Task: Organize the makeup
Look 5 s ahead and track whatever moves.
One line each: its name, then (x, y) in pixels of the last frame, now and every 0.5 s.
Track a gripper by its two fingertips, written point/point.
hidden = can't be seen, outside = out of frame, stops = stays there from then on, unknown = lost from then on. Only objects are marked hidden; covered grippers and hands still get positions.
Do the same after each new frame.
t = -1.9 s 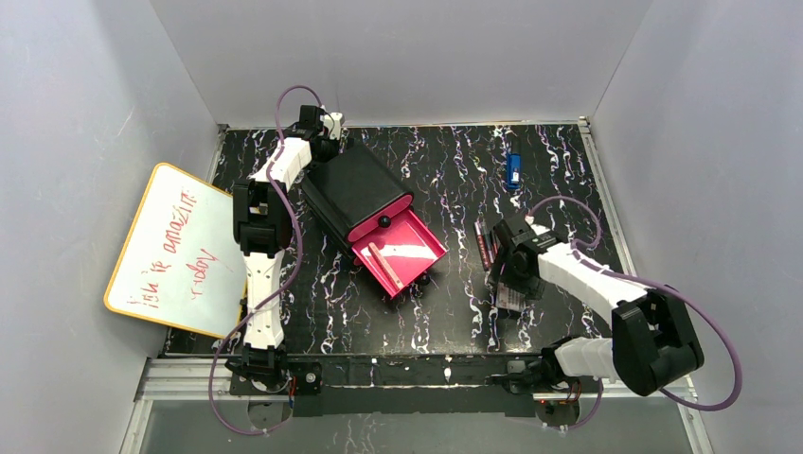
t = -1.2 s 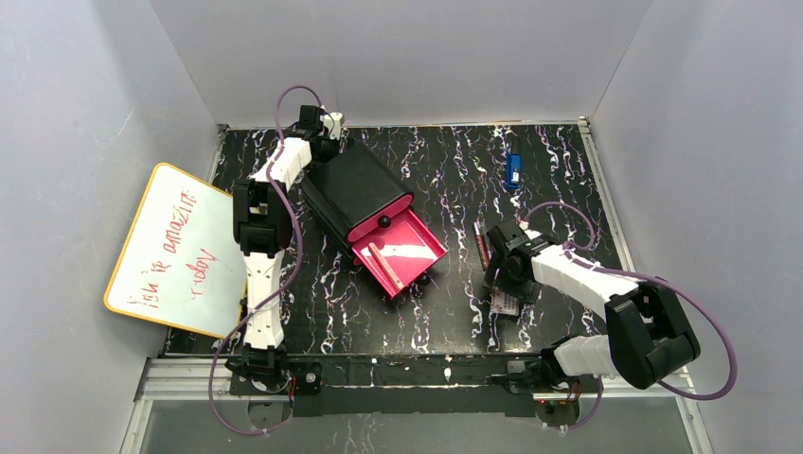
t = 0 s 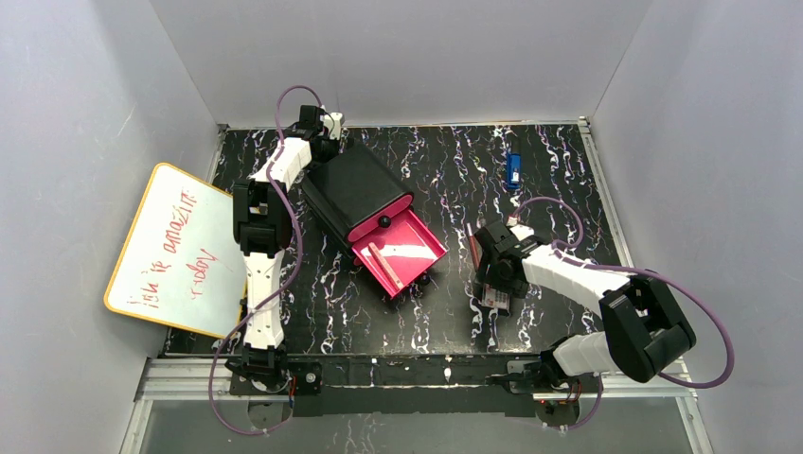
eyeshadow palette: (498, 290) (497, 291) (494, 289) (480, 276) (452, 263) (424, 251) (409, 248) stops
right gripper: (483, 286)/(512, 292) (482, 287)/(511, 293) (480, 287)/(509, 290) (466, 277)/(495, 279) (438, 267)/(467, 264) (411, 256)/(438, 249) (396, 251)/(422, 243) (392, 258)/(419, 248) (392, 259)/(422, 247) (404, 259)/(430, 251) (433, 292)/(450, 286)

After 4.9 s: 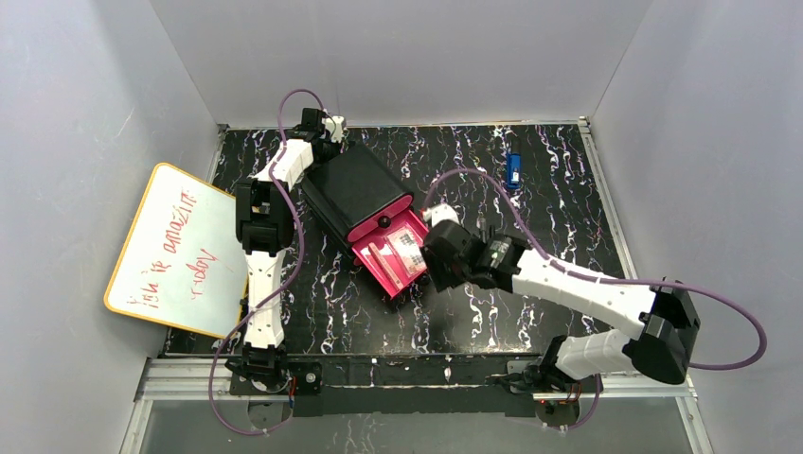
pink middle drawer: (399, 252) (398, 252) (394, 250) (377, 228) (364, 211) stops
pink bottom drawer: hidden hidden hidden (366, 222) (366, 222) (366, 222) (365, 222) (366, 227) (374, 244) (386, 265) (390, 271)
beige makeup stick: (385, 266) (385, 266) (381, 262) (368, 243) hidden hidden hidden hidden hidden hidden hidden
right gripper: (435, 288)/(453, 283) (424, 302)/(439, 296) (412, 300)/(426, 291) (391, 275)/(405, 268) (379, 260)/(393, 252) (378, 260)/(394, 253) (376, 260)/(392, 253) (377, 263)/(390, 258) (387, 281)/(399, 276) (401, 300)/(413, 295) (421, 270)/(437, 265)

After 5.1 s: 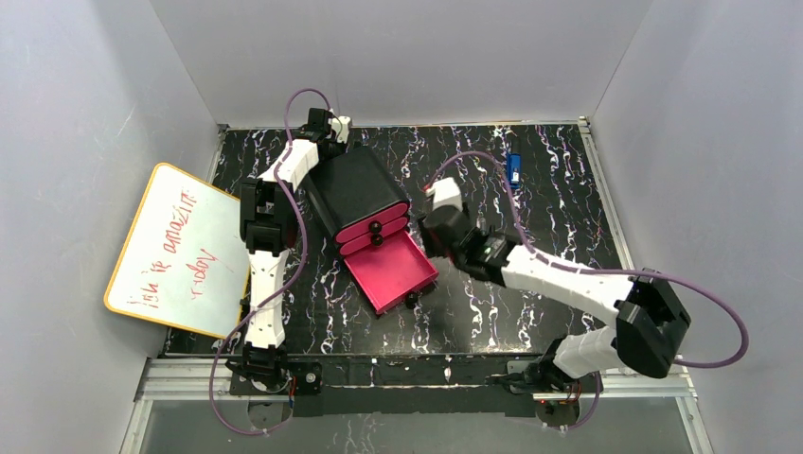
pink bottom drawer: (390, 271) (390, 271) (390, 271) (386, 274) (373, 282) stops
red makeup pencil: hidden (464, 248) (454, 243) (438, 239) (416, 248) (417, 269) (393, 275) (387, 277) stops
right gripper: (428, 256)/(445, 251) (458, 243)/(473, 241) (449, 239)/(459, 237) (433, 237)/(440, 234) (411, 248)/(418, 244) (413, 270)/(420, 266) (389, 276)/(397, 272) (381, 277)/(391, 273) (384, 275)/(397, 272) (439, 258)/(453, 255) (474, 248)/(487, 247)

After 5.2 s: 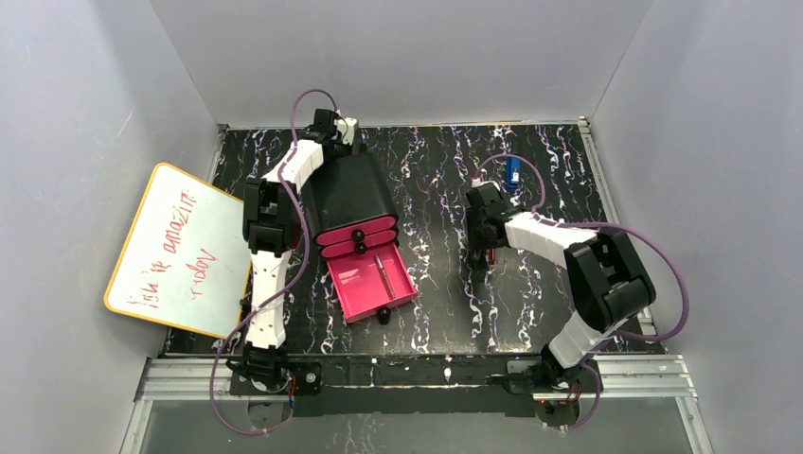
black makeup pen: (482, 245) (482, 245) (433, 266) (393, 290) (376, 286) (372, 282) stops
orange-brown makeup pencil: (492, 245) (491, 245) hidden (491, 245) (491, 245) (491, 245) (491, 245) (491, 245) (491, 245) (491, 245) (463, 238)
right gripper: (476, 250)/(488, 248) (478, 247)/(486, 246) (431, 274)/(439, 271) (392, 297)/(400, 294) (373, 291)/(381, 287) (369, 287)/(380, 283) (428, 258)/(443, 256) (485, 241)/(499, 241) (486, 248)/(497, 248) (488, 248)/(496, 247) (461, 248)/(469, 246)

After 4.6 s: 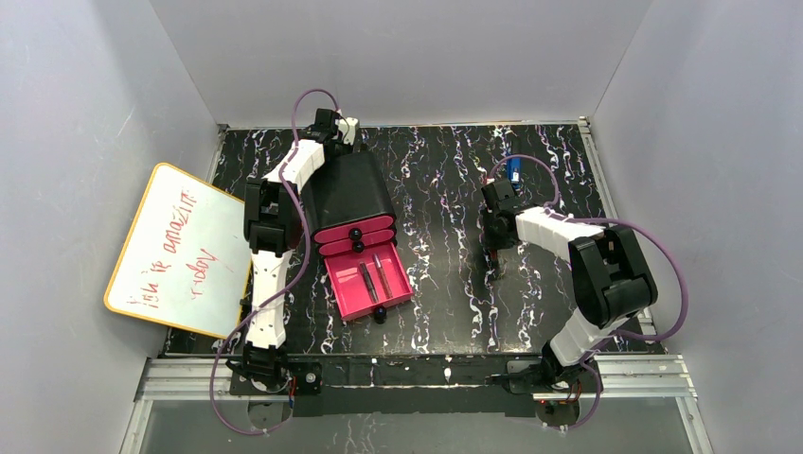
pink bottom drawer: (369, 280) (369, 280) (369, 280) (369, 280) (369, 280) (369, 280) (369, 280) (369, 280) (368, 277) (365, 264) (359, 238)
orange-brown makeup pencil: (492, 245) (456, 237) (418, 261) (392, 278) (386, 277) (389, 278) hidden (389, 278) (388, 277) (385, 267) hidden
right gripper: (488, 248)/(496, 247) (454, 247)/(461, 246) (416, 270)/(424, 267) (390, 284)/(397, 281) (383, 283)/(392, 280) (383, 285)/(396, 281) (366, 310)/(380, 306) (369, 333)/(384, 329) (370, 335)/(385, 331) (367, 318)/(382, 315) (360, 289)/(375, 286)

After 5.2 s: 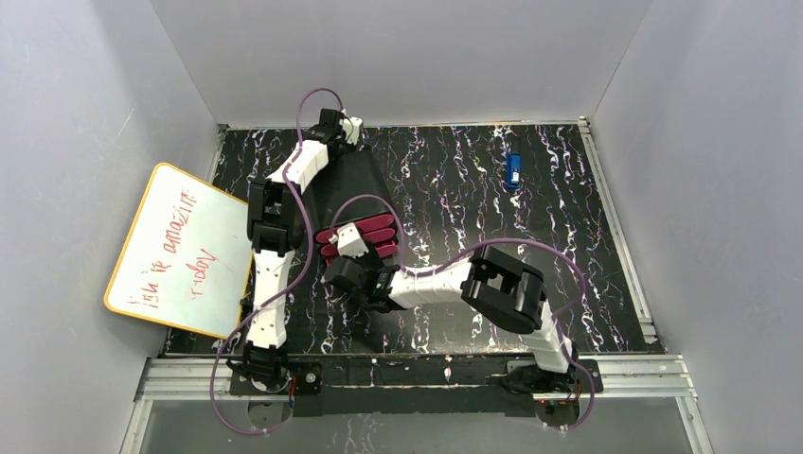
left gripper: (366, 148)/(354, 157) (367, 147)/(355, 156) (366, 147)/(353, 155) (337, 131)/(325, 136) (306, 88)/(292, 91) (287, 44)/(268, 48) (291, 57)/(273, 61) (292, 60)/(274, 64) stops
right gripper: (356, 275)/(371, 271) (362, 268)/(377, 263) (365, 270)/(382, 264) (369, 277)/(385, 287) (377, 270)/(396, 277) (379, 258)/(408, 248) (354, 272)/(399, 249) (347, 258)/(395, 242) (345, 254)/(394, 238) (355, 262)/(399, 247) (386, 275)/(414, 268)

